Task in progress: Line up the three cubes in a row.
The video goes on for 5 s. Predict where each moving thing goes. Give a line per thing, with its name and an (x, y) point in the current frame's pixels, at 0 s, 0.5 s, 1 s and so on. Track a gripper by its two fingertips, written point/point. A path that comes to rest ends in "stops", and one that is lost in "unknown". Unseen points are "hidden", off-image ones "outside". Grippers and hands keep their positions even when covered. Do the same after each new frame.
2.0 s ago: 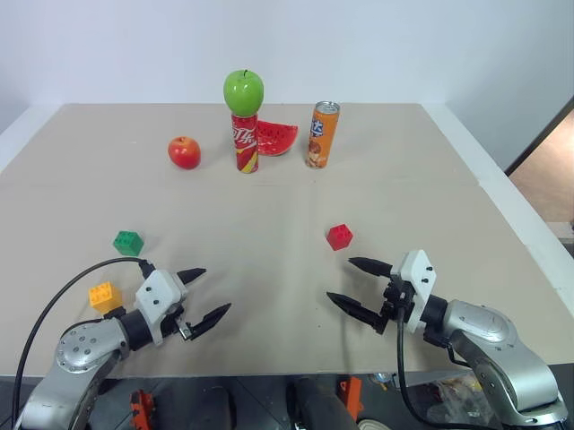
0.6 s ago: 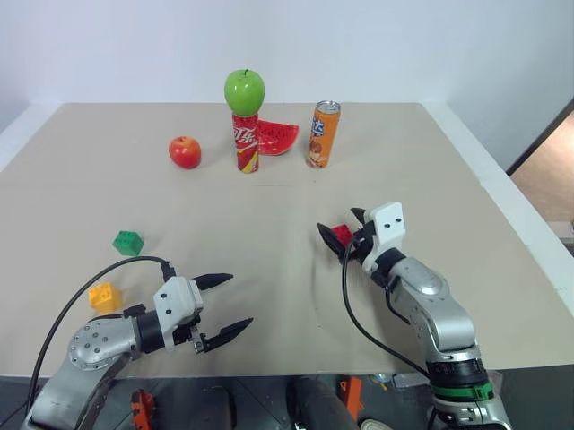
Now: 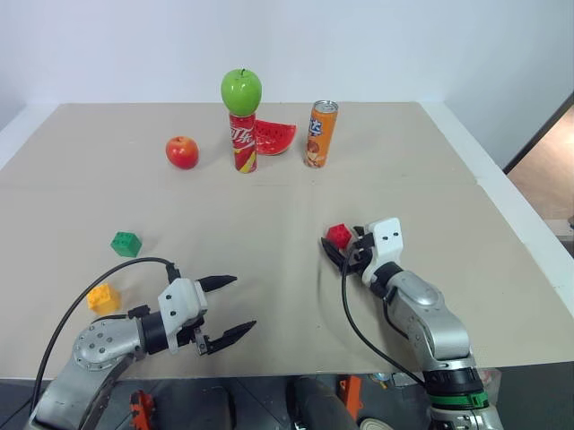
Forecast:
red toy cube: (340, 236) (341, 236) (284, 246) (278, 267) stops
green toy cube: (126, 244) (126, 244) (126, 244) (126, 244) (126, 244) (126, 244) (126, 244) (122, 244) (123, 244) (143, 247) (178, 252)
left gripper: (238, 279)/(257, 321) (236, 278)/(256, 320) (223, 280)/(246, 319) (213, 276)/(238, 313) (216, 275)/(241, 311) (215, 274)/(240, 311) (108, 213)/(156, 220) (88, 227)/(140, 231) (103, 239)/(144, 239) (135, 242)/(162, 246) (176, 245)/(194, 257)
right gripper: (353, 227)/(321, 237) (352, 233)/(327, 238) (286, 233)/(278, 257) (277, 256)/(275, 280) (277, 254)/(275, 280) (274, 251)/(280, 288) (279, 211)/(279, 254) (283, 205)/(281, 249) (285, 201)/(282, 245) (286, 202)/(282, 247) (285, 207)/(284, 252)

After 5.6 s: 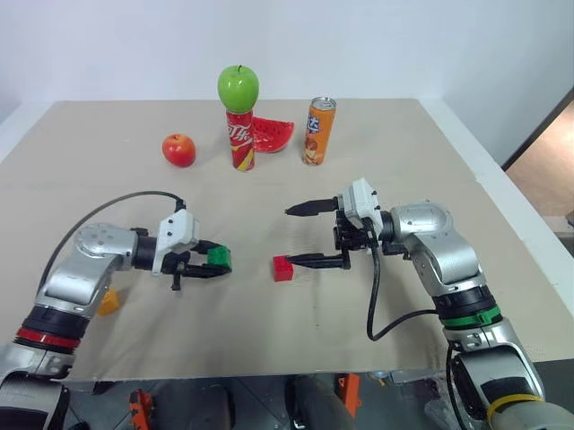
green toy cube: (219, 259) (235, 265) (241, 270) stops
left gripper: (225, 248)/(231, 270) (241, 254)/(247, 276) (248, 258)/(254, 281) (247, 262)/(252, 285) (247, 260)/(252, 286) (235, 249)/(241, 282) (216, 232)/(225, 271) (138, 245)/(173, 261) (66, 286)/(121, 277) (69, 291)/(116, 282) (86, 290)/(116, 284)
right gripper: (284, 212)/(285, 259) (288, 217)/(290, 263) (290, 219)/(291, 264) (291, 221)/(292, 266) (292, 223)/(293, 268) (292, 225)/(293, 269) (291, 227)/(292, 271) (291, 228)/(295, 272) (290, 231)/(297, 275) stops

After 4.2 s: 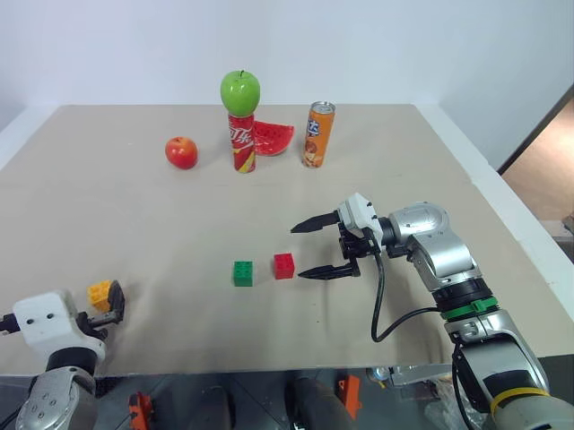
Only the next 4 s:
yellow toy cube: (102, 298) (103, 297) (114, 291) (168, 275) (195, 278) stops
left gripper: (59, 292)/(116, 280) (76, 291)/(116, 283) (100, 286)/(127, 281) (168, 265)/(183, 280) (201, 266)/(206, 288) (207, 267)/(211, 290) (207, 267)/(210, 290) (207, 266)/(207, 300) (196, 231)/(202, 272)
right gripper: (290, 231)/(297, 275) (290, 232)/(297, 276) (290, 234)/(298, 278) (288, 231)/(295, 275) (298, 226)/(301, 270) (294, 228)/(297, 272) (299, 233)/(301, 276) (302, 234)/(304, 278) (303, 224)/(302, 266)

